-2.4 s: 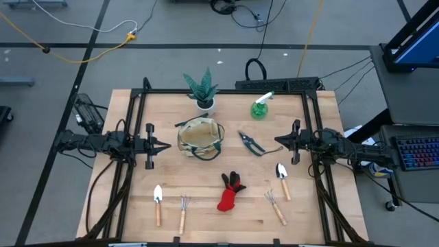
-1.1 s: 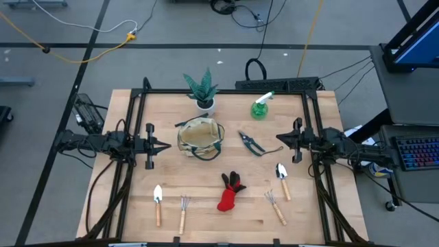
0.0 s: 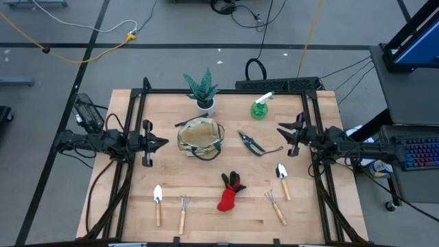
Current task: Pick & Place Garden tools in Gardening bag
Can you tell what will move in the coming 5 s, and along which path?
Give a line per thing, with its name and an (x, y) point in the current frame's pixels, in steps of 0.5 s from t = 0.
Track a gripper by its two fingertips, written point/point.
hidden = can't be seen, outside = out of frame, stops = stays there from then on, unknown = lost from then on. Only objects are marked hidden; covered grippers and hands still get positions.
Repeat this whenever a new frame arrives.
robot's left gripper: (168, 141)/(168, 142) (168, 135)/(169, 140) (167, 131)/(168, 141) (160, 123)/(163, 133) (166, 122)/(169, 133) (173, 125)/(176, 135) (176, 127)/(178, 137) stops
robot's right gripper: (277, 129)/(278, 125) (277, 121)/(280, 116) (277, 119)/(280, 114) (265, 111)/(268, 106) (266, 96)/(269, 91) (266, 92)/(268, 87) (265, 96)/(266, 91) (266, 94)/(268, 89) (266, 99)/(269, 91) (266, 100)/(269, 93) (265, 108)/(267, 100)

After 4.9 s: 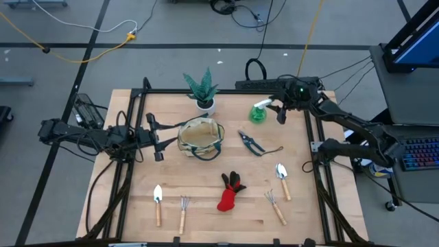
green spray bottle: (259, 112) (257, 116) (255, 117) (254, 117) (254, 116) (252, 117) (242, 122) (226, 126) (211, 128) (207, 128) (210, 123)
robot's left gripper: (176, 127)/(179, 137) (176, 127)/(179, 137) (176, 127)/(179, 137) (177, 127)/(179, 138) (177, 128)/(179, 138) (177, 128)/(179, 138) (177, 128)/(179, 138) (177, 128)/(179, 138) (176, 127)/(178, 137) (178, 129)/(179, 139) (190, 138)/(190, 148)
robot's right gripper: (266, 106)/(268, 98) (266, 103)/(268, 95) (264, 108)/(266, 100) (262, 109)/(264, 101) (259, 109)/(260, 103) (259, 108)/(260, 107) (252, 111)/(252, 109) (251, 111)/(250, 109) (228, 116)/(228, 114) (219, 118)/(219, 116) (220, 114)/(221, 112)

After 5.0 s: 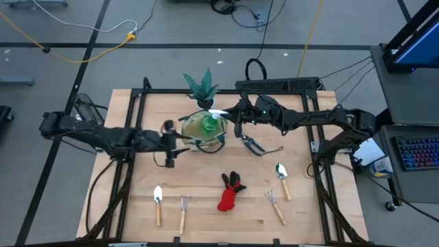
green spray bottle: (210, 123) (212, 123) (213, 119) (213, 119) stops
beige gardening bag with green handles: (204, 131) (204, 130) (206, 129) (210, 129) (213, 130) stops
robot's left gripper: (190, 138)/(190, 148) (192, 131)/(192, 141) (192, 136)/(192, 140) (205, 144)/(205, 144) (223, 149)/(223, 150) (223, 138)/(223, 139) (211, 126)/(211, 127) (206, 136)/(206, 137) (208, 140)/(207, 149) (210, 140)/(209, 147) (216, 145)/(216, 145)
robot's right gripper: (220, 114)/(221, 112) (221, 113)/(222, 112) (223, 109)/(224, 107) (224, 109)/(225, 108) (224, 110)/(225, 109) (224, 112)/(225, 110) (225, 115)/(227, 113) (228, 114)/(229, 113) (228, 114)/(229, 113) (227, 112)/(228, 111) (227, 108)/(228, 107)

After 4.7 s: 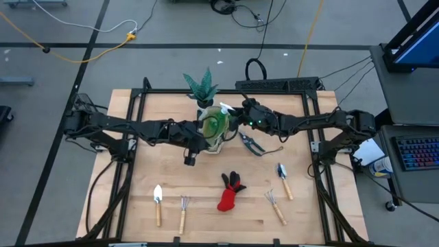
green spray bottle: (216, 121) (216, 121) (217, 121) (217, 126) (220, 130) (220, 129) (224, 130) (224, 133) (224, 137) stops
beige gardening bag with green handles: (213, 130) (215, 132) (218, 134) (219, 134) (222, 134) stops
robot's left gripper: (210, 146)/(210, 148) (221, 147)/(221, 147) (229, 146)/(229, 147) (229, 147)/(229, 150) (220, 136)/(221, 142) (206, 122)/(208, 127) (205, 118)/(208, 123) (216, 123)/(216, 129) (221, 125)/(220, 131) (229, 123)/(228, 130) (228, 127)/(227, 133)
robot's right gripper: (228, 109)/(230, 108) (226, 110)/(228, 109) (226, 111)/(227, 110) (225, 117)/(226, 116) (226, 122)/(227, 120) (226, 120)/(228, 118) (226, 118)/(228, 115) (224, 122)/(228, 116) (223, 127)/(226, 120) (228, 139)/(230, 132) (228, 149)/(228, 143)

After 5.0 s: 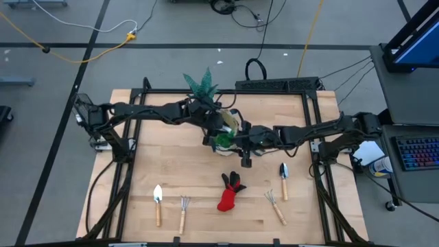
green spray bottle: (224, 139) (223, 139) (223, 133) (220, 129) (219, 131) stops
robot's left gripper: (228, 127)/(227, 133) (225, 131)/(224, 133) (223, 125)/(223, 127) (218, 122)/(218, 125) (219, 121)/(218, 125) (218, 119)/(217, 129) (217, 119)/(216, 131) (214, 146)/(214, 156) (221, 167)/(222, 176) (225, 181)/(228, 187) (229, 192)/(233, 198)
robot's right gripper: (228, 149)/(228, 143) (231, 149)/(231, 145) (231, 148)/(231, 147) (231, 147)/(231, 147) (231, 148)/(231, 148) (231, 148)/(231, 147) (231, 148)/(231, 147) (230, 150)/(230, 144) (231, 157)/(230, 149) (235, 155)/(235, 146) (235, 155)/(235, 147)

